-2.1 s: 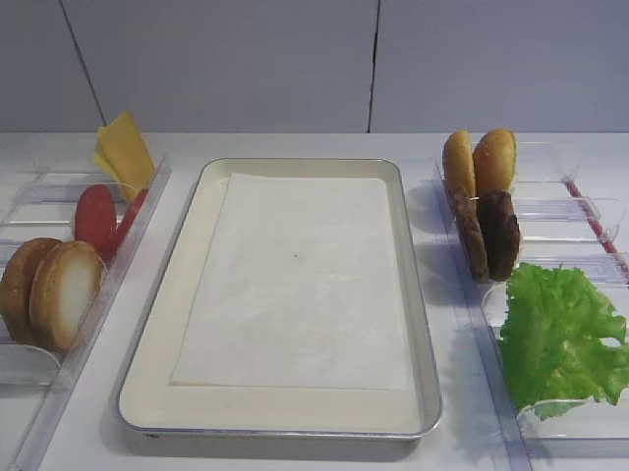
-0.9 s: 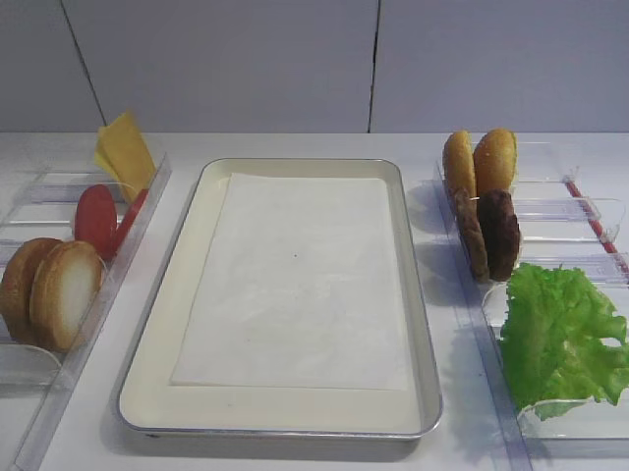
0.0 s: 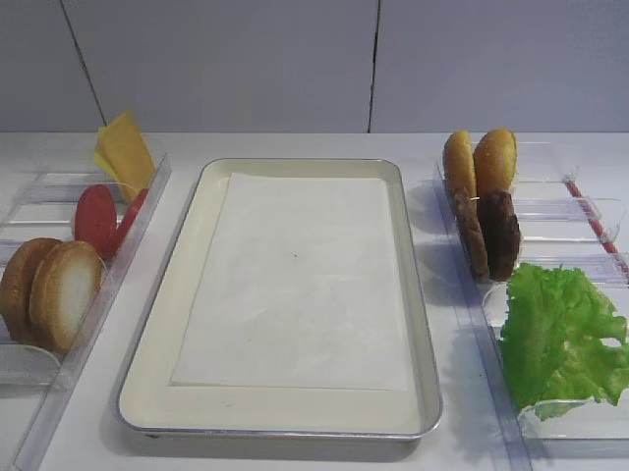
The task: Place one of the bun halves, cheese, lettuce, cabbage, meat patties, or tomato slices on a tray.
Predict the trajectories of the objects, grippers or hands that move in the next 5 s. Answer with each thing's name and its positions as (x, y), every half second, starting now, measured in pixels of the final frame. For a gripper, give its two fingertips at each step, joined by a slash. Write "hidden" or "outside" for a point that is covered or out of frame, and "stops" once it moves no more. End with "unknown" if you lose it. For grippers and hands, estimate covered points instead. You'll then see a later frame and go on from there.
robot's left gripper: outside outside outside/(54, 204) (20, 246)/(85, 241) (29, 260)/(93, 255) (35, 267)/(98, 264) (53, 270)/(116, 268) (51, 264)/(115, 259) (36, 261)/(101, 258) (33, 260)/(98, 258) (38, 267)/(102, 266)

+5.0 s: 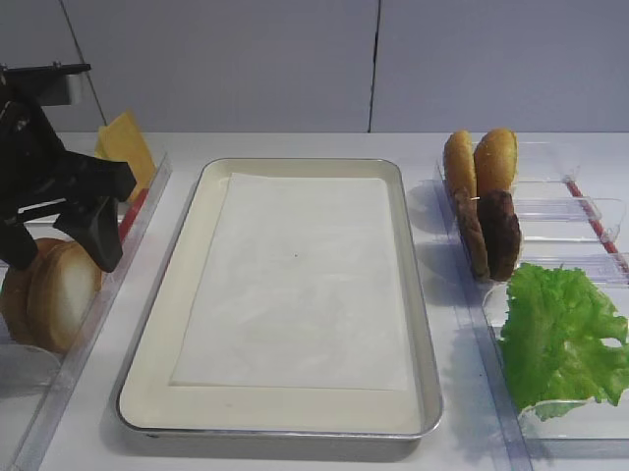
bun half with pale cut face: (67, 296) (67, 296) (67, 296) (67, 296) (67, 296) (69, 296) (71, 296) (71, 276) (119, 253) (194, 268) (267, 287)
robot's left gripper: (38, 267)/(102, 266) (56, 268)/(119, 264) (54, 269)/(117, 267) (47, 245)/(110, 244) (43, 255)/(105, 257) (52, 271)/(110, 273) (63, 273)/(82, 274) (55, 252)/(71, 253) (88, 225)/(104, 223) (167, 237)/(180, 233) (252, 261)/(263, 255)

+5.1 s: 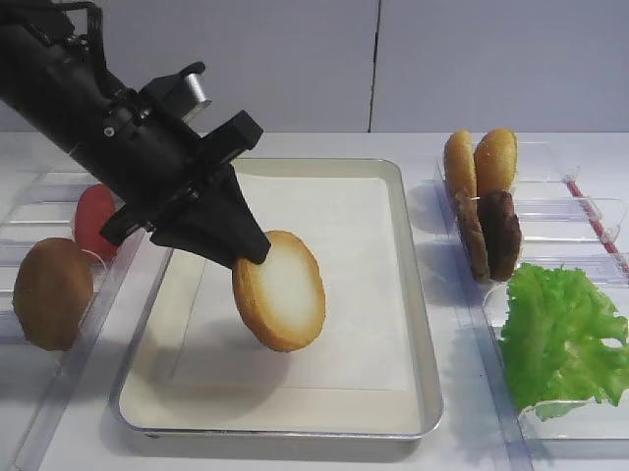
bun half with pale cut face: (279, 290) (300, 306) (294, 316) (289, 327) (285, 335) stops
robot's left gripper: (254, 268)/(265, 262) (275, 284)/(285, 278) (274, 297)/(288, 289) (245, 306)/(280, 290) (208, 258)/(246, 247) (105, 219)/(151, 226) outside outside stops

